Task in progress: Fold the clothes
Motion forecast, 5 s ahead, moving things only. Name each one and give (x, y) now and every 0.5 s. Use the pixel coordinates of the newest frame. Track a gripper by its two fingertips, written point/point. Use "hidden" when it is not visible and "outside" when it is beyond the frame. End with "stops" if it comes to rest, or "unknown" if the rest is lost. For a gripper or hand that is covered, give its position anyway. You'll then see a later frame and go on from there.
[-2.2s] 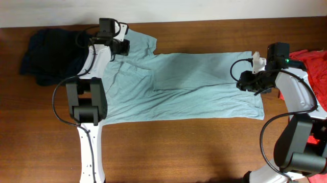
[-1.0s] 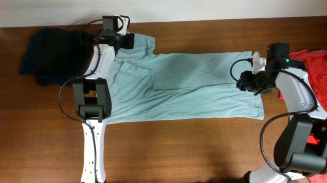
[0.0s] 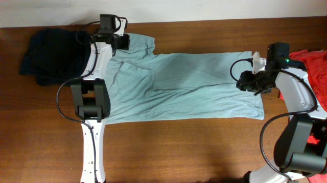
robot's left gripper: (124, 42)/(127, 42) (120, 43)/(132, 44) (120, 43)/(131, 44) (125, 44)/(127, 44) (127, 41)/(127, 41) (126, 43)/(126, 43) (121, 44)/(132, 45) (120, 37)/(133, 39) (122, 40)/(132, 41) (127, 45)/(133, 45) (128, 42)/(128, 42)
robot's right gripper: (237, 86)/(247, 87) (237, 86)/(247, 87) (237, 86)/(247, 87) (237, 86)/(247, 87) (237, 86)/(247, 87) (238, 86)/(248, 87) (238, 86)/(248, 87) (238, 86)/(248, 87) (238, 86)/(248, 87) (238, 86)/(248, 87) (244, 73)/(252, 74)

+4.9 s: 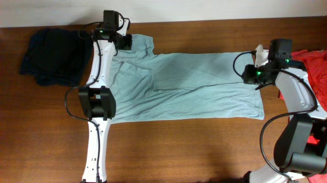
robot's left gripper: (128, 42)/(128, 42) (128, 42)/(128, 42) (128, 43)/(128, 43) (128, 43)/(128, 43) (128, 43)/(128, 43) (128, 43)/(128, 43) (128, 43)/(128, 43) (127, 38)/(127, 38) (124, 34)/(124, 34) (122, 34)/(122, 34) (121, 45)/(121, 45)
robot's right gripper: (242, 75)/(251, 76) (244, 64)/(258, 65) (244, 57)/(257, 56) (245, 53)/(257, 54) (242, 55)/(254, 55) (241, 56)/(250, 57) (245, 56)/(247, 56) (249, 50)/(249, 50) (250, 49)/(250, 49) (248, 54)/(249, 54) (254, 51)/(254, 51)

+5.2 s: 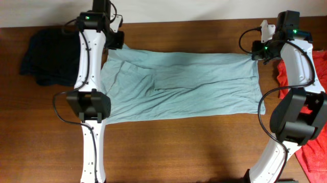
light blue T-shirt: (174, 84) (174, 87) (173, 90) (174, 94) (174, 98) (174, 100) (174, 102) (173, 103) (173, 104) stops
robot's left gripper: (117, 45)/(117, 45) (110, 51)/(110, 51) (112, 53)/(112, 53) (111, 69)/(111, 69) (106, 87)/(106, 87) (105, 98)/(105, 98) (105, 104)/(105, 104) (100, 111)/(100, 111) (101, 117)/(101, 117) stops
robot's right gripper: (253, 55)/(254, 55) (254, 62)/(254, 62) (260, 71)/(260, 71) (259, 73)/(259, 73) (261, 78)/(262, 78) (264, 83)/(264, 83) (258, 95)/(258, 95) (257, 102)/(257, 102) (256, 103)/(256, 103) (254, 107)/(254, 107) (255, 104)/(255, 104)

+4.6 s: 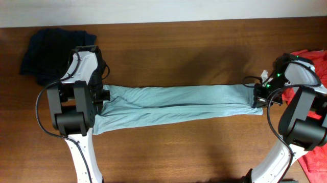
robot's left gripper: (99, 118)/(99, 118) (99, 118)/(99, 118) (90, 113)/(107, 110) (102, 74)/(104, 74) (129, 82)/(129, 82) (131, 92)/(131, 92) stops
robot's right gripper: (254, 107)/(254, 107) (255, 104)/(255, 104) (250, 98)/(269, 103) (250, 75)/(266, 79) (210, 78)/(210, 78) (175, 96)/(175, 96) (156, 100)/(156, 100) (158, 104)/(158, 104) (160, 118)/(160, 118) (162, 117)/(162, 117) (171, 106)/(171, 106)

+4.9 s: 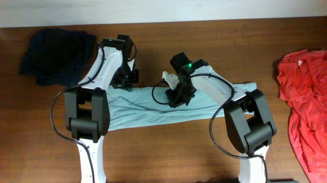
robot's left gripper: (131, 90)/(131, 90) (131, 90)/(131, 90) (131, 90)/(131, 90) (131, 90)/(131, 90) (130, 90)/(130, 90) (140, 93)/(140, 93) (153, 97)/(153, 97) (150, 108)/(150, 108) (146, 122)/(146, 122) (146, 120)/(146, 120) (146, 110)/(146, 110)
robot's right gripper: (170, 106)/(170, 106) (174, 113)/(174, 113) (176, 116)/(176, 116) (186, 117)/(186, 117) (197, 114)/(197, 114) (192, 115)/(192, 115) stops

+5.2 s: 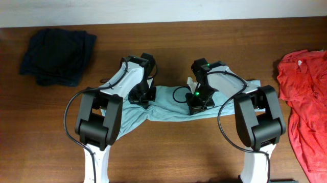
light blue T-shirt: (176, 105) (176, 102) (176, 102) (176, 103) (175, 101) (175, 98) stops
robot's left gripper: (146, 106)/(146, 106) (139, 106)/(139, 106) (134, 101)/(134, 101) (119, 105)/(119, 105) (115, 102)/(115, 102) (115, 88)/(115, 88) (113, 89)/(113, 89) (115, 94)/(115, 94) (127, 84)/(127, 84) (147, 86)/(147, 86) (144, 94)/(144, 94)
robot's right gripper: (191, 114)/(191, 114) (190, 112)/(190, 112) (191, 105)/(191, 105) (206, 94)/(206, 94) (210, 93)/(210, 93) (210, 94)/(211, 94) (197, 93)/(197, 93) (184, 109)/(184, 109) (185, 113)/(185, 113) stops

